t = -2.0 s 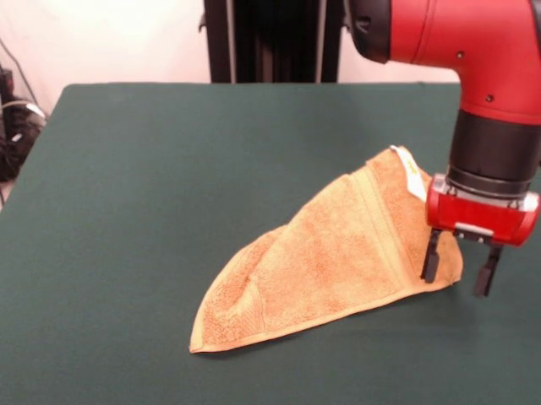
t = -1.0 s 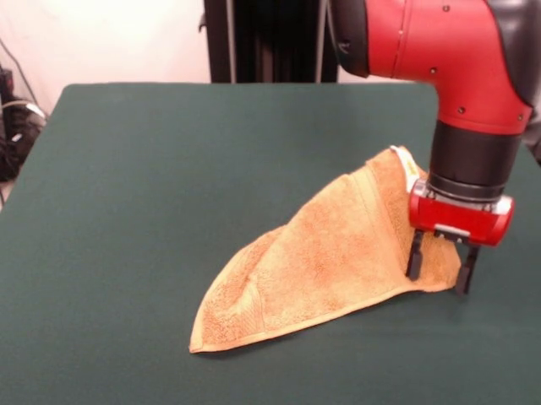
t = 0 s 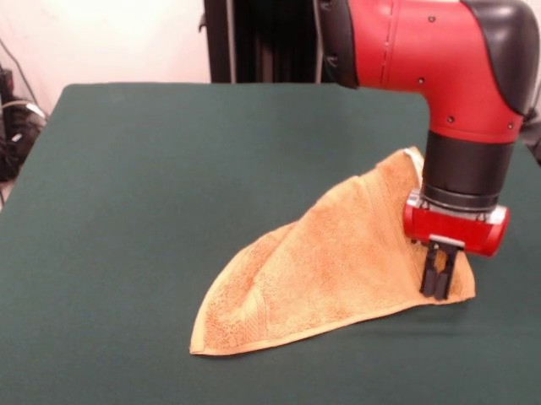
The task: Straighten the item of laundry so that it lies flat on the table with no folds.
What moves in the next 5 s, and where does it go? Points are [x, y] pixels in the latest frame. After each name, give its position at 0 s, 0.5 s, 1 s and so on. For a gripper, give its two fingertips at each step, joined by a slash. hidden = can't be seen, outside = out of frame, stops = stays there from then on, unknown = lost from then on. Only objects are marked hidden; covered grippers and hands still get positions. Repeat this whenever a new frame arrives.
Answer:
orange towel: [346, 261] [345, 261] [347, 262] [358, 275] [365, 284] [366, 285] [364, 286] [367, 288] [369, 292] [374, 298] [382, 309]
red and black robot gripper: [427, 295]/[440, 299] [421, 296]/[445, 303] [426, 298]/[471, 310] [446, 325]/[473, 332] [458, 347]/[475, 351] [459, 349]/[476, 353] [448, 349]/[464, 353] [453, 358]/[469, 362] [456, 366]/[473, 370] [461, 380]/[478, 386] [471, 403]/[489, 403]

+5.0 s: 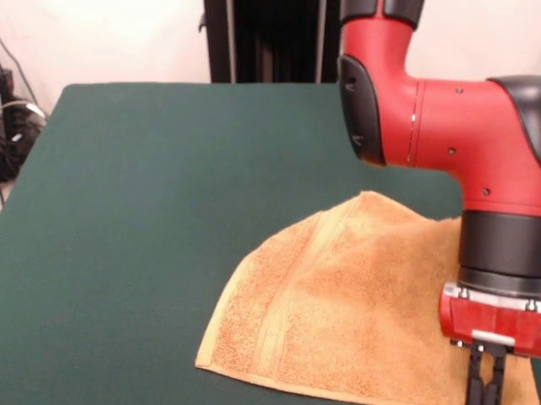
orange towel: [383, 311] [393, 321] [397, 324] stops
red and black robot gripper: [473, 403]/[490, 403] [483, 403]/[501, 403] [487, 403]/[506, 403] [484, 403]/[505, 403] [491, 375]/[512, 380] [539, 283]/[539, 286] [499, 97]/[526, 98] outside [237, 53]/[256, 56] [267, 113]/[283, 113] [287, 142]/[303, 143]

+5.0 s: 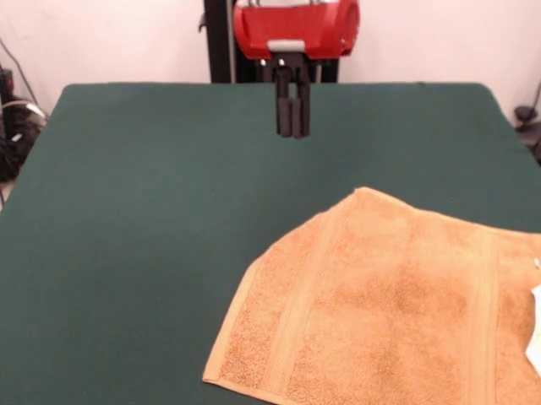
red and black robot gripper: [285, 137]/[301, 138] [306, 187]/[320, 187] [330, 221]/[343, 221] [342, 234]/[354, 233] [339, 234]/[351, 234] [251, 172]/[262, 173] [175, 105]/[185, 106] [188, 105]/[218, 106] [213, 116]/[259, 114] [256, 134]/[304, 129] [314, 160]/[359, 156]

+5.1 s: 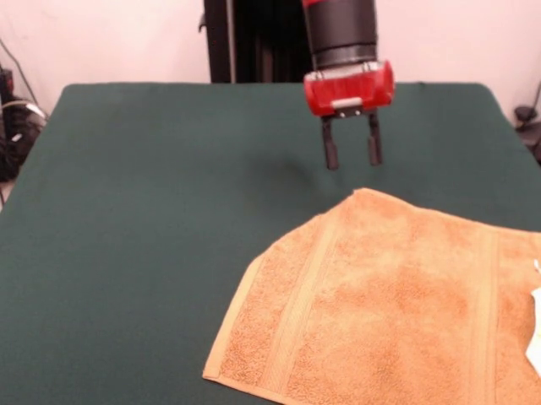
red and black robot gripper: [332, 169]/[376, 165] [347, 181]/[387, 177] [337, 185]/[376, 183] [312, 179]/[350, 180] [282, 169]/[321, 175] [255, 165]/[294, 173] [273, 152]/[313, 162] [339, 163]/[381, 173] [373, 192]/[413, 203] [364, 211]/[403, 224] [311, 176]/[348, 189]

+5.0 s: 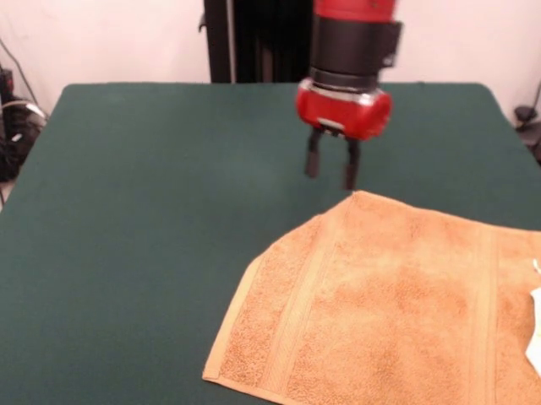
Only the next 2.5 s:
red and black robot gripper: [311, 176]/[348, 189] [273, 178]/[308, 191] [282, 185]/[317, 197] [294, 195]/[330, 207] [301, 212]/[336, 224] [302, 219]/[336, 233]

